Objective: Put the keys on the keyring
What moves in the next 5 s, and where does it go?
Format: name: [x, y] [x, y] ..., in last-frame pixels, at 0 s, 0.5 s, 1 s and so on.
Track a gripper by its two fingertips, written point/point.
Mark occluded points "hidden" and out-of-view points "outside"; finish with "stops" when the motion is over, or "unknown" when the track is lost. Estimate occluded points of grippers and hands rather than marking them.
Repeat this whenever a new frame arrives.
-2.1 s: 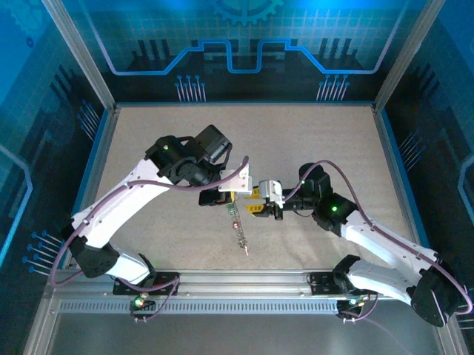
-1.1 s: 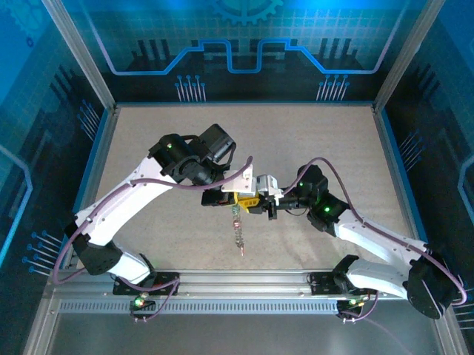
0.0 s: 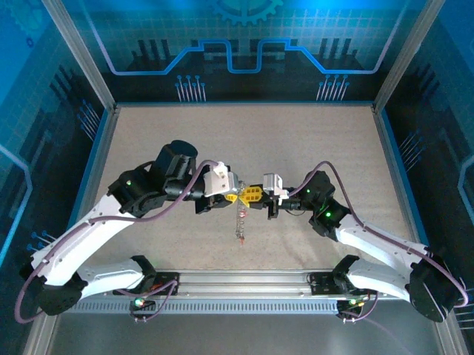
large metal keyring with tagged keys: [241, 209] [238, 212] [238, 211] [239, 211] [229, 213] [225, 212] [230, 212] [233, 214] [238, 216] stops
robot's left gripper: [236, 191]/[236, 197] [238, 193]/[238, 199] [237, 195]/[237, 198] [237, 197]/[237, 198] [227, 201]/[226, 202] [223, 199]/[223, 200] [229, 197]/[228, 198] [232, 198]/[232, 199] [225, 189]/[226, 199] [237, 193]/[237, 202] [237, 195]/[237, 205]
robot's right gripper: [240, 196]/[240, 195] [240, 196]/[240, 196] [240, 197]/[240, 197] [240, 201]/[240, 196] [239, 206]/[239, 197] [233, 206]/[233, 195] [231, 206]/[232, 199] [233, 200]/[233, 199] [239, 201]/[239, 201] stops

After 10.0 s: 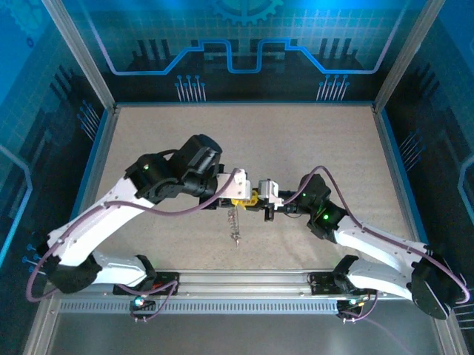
large metal keyring with tagged keys: [234, 212] [244, 210] [242, 218] [240, 215] [238, 211] [239, 212] [239, 212] [238, 212] [239, 213] [239, 208] [243, 208]
robot's left gripper: [238, 190]/[237, 200] [232, 189]/[233, 200] [240, 192]/[240, 201] [241, 195]/[241, 204] [241, 199]/[241, 200] [237, 196]/[237, 197] [235, 198]/[235, 199] [236, 200]/[236, 201] [237, 201]/[237, 202] [237, 199]/[237, 203] [236, 196]/[236, 203]
robot's right gripper: [237, 198]/[237, 198] [244, 196]/[244, 196] [244, 198]/[244, 198] [244, 198]/[244, 198] [244, 198]/[244, 198] [241, 201]/[242, 196] [239, 200]/[239, 196] [239, 200]/[240, 195] [240, 202]/[241, 195] [241, 199]/[241, 199] [244, 186]/[244, 186]

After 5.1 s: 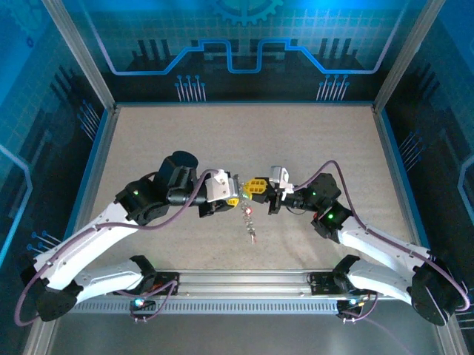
large metal keyring with tagged keys: [244, 208] [240, 204] [241, 205] [240, 204] [240, 205] [238, 207] [236, 209] [235, 210] [234, 210] [233, 211] [236, 207]
robot's left gripper: [237, 192]/[238, 200] [238, 188]/[239, 195] [238, 184]/[239, 191] [241, 188]/[241, 194] [239, 192]/[239, 192] [234, 193]/[234, 193] [233, 200]/[233, 201] [233, 203]/[233, 204] [218, 203]/[220, 211] [230, 198]/[232, 205] [233, 195]/[234, 198]
robot's right gripper: [244, 186]/[244, 186] [244, 186]/[244, 186] [243, 188]/[243, 188] [243, 189]/[243, 189] [243, 191]/[243, 191] [244, 199]/[245, 191] [239, 204]/[239, 196] [237, 203]/[237, 203] [237, 200]/[237, 199] [235, 194]/[235, 194] [234, 193]/[234, 193]

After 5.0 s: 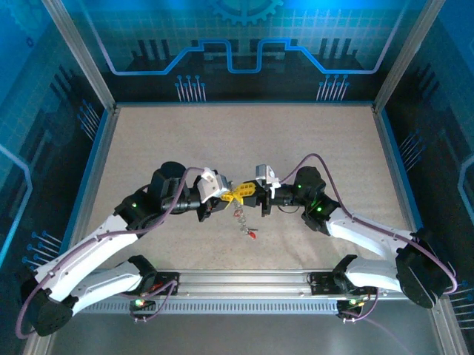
large metal keyring with tagged keys: [236, 207] [232, 209] [230, 210] [234, 213] [238, 215] [240, 217] [239, 217] [240, 214] [236, 212] [239, 209] [244, 208]
robot's left gripper: [233, 195]/[234, 198] [230, 198]/[230, 199] [229, 195]/[229, 196] [231, 201]/[231, 202] [232, 202]/[232, 202] [226, 203]/[227, 212] [235, 197]/[236, 205] [238, 200]/[239, 202] [233, 195]/[234, 195] [235, 195]/[235, 195] [240, 196]/[240, 197]
robot's right gripper: [234, 193]/[234, 193] [233, 195]/[233, 195] [236, 203]/[236, 199] [236, 205]/[236, 199] [236, 201]/[236, 201] [241, 201]/[241, 201] [241, 199]/[241, 199] [241, 200]/[241, 200] [242, 200]/[243, 194] [282, 174]/[301, 174] [316, 202]/[325, 209]

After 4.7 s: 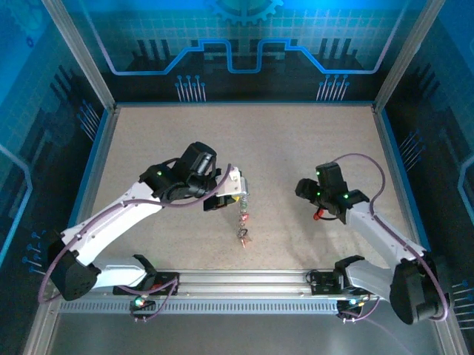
key with red tag: [319, 213] [319, 213] [319, 213] [313, 200] [281, 198] [258, 197] [247, 195] [247, 192] [249, 191] [252, 190] [256, 189]
robot's left gripper: [238, 197]/[238, 197] [242, 196]/[242, 197] [244, 195]/[244, 196] [244, 195]/[244, 196] [237, 190]/[237, 191] [238, 187]/[238, 188] [240, 187]/[240, 187] [242, 186]/[243, 187] [243, 187]/[243, 188] [245, 184]/[245, 185] [247, 186]/[247, 187]
robot's right gripper: [301, 188]/[317, 194] [320, 205]/[327, 211] [322, 209]/[323, 209] [314, 195]/[314, 195] [281, 195]/[281, 195] [256, 192]/[256, 192] [248, 191]/[248, 191] [249, 187]/[249, 187] [250, 185]/[250, 185] [255, 184]/[255, 184] [256, 187]/[259, 185]

